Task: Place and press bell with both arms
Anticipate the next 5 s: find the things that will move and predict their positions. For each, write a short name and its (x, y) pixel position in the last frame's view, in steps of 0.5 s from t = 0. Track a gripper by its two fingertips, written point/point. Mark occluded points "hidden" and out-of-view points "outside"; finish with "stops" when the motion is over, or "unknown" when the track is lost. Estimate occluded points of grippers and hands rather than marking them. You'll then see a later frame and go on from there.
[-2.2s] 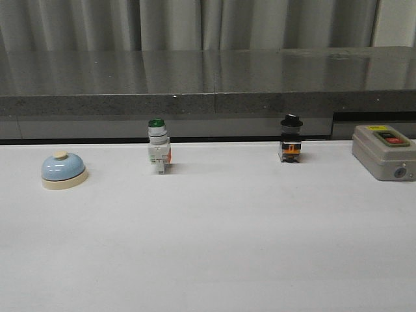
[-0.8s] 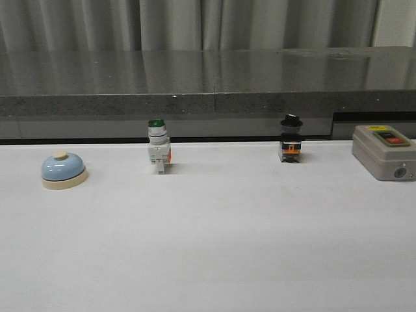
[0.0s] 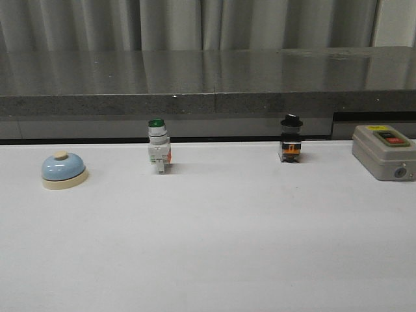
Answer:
blue bell with cream base: (64, 170) (64, 170) (64, 170) (64, 170) (64, 170) (64, 170) (63, 171) (56, 164) (107, 156) (173, 148) (223, 177)
robot's left gripper: outside outside outside (10, 102)/(62, 102) (42, 137)/(88, 139) (41, 162)/(86, 163) (43, 177)/(87, 179) (45, 175)/(76, 177) (49, 117)/(82, 119) (154, 123)/(186, 127) (227, 183)/(261, 195)

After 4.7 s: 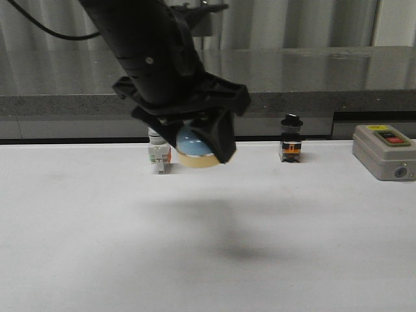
blue bell with cream base: (200, 144) (238, 199) (237, 208) stops
robot's left gripper: (191, 148)/(225, 156) (227, 198)/(260, 212) (223, 199)/(263, 215) (223, 186)/(264, 201) (161, 92)/(201, 95) (15, 62)/(60, 59) outside outside stops

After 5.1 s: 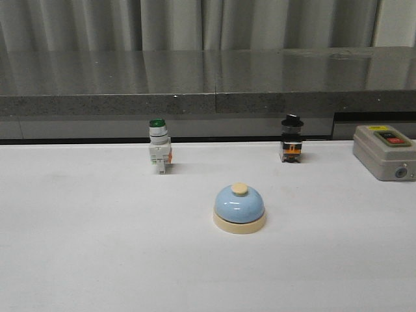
robot's right gripper: outside outside outside outside outside outside outside outside outside (280, 149)/(280, 149) (242, 169)/(242, 169)

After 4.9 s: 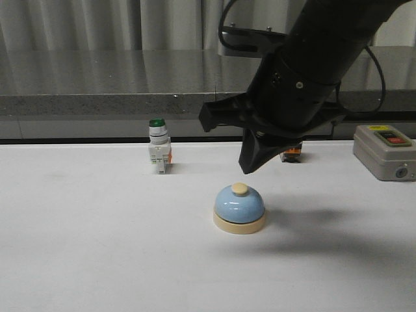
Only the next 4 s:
robot's right gripper: (245, 167)/(245, 167) (242, 185)/(242, 185) (250, 132)/(250, 132) (399, 44)/(399, 44) outside outside stops

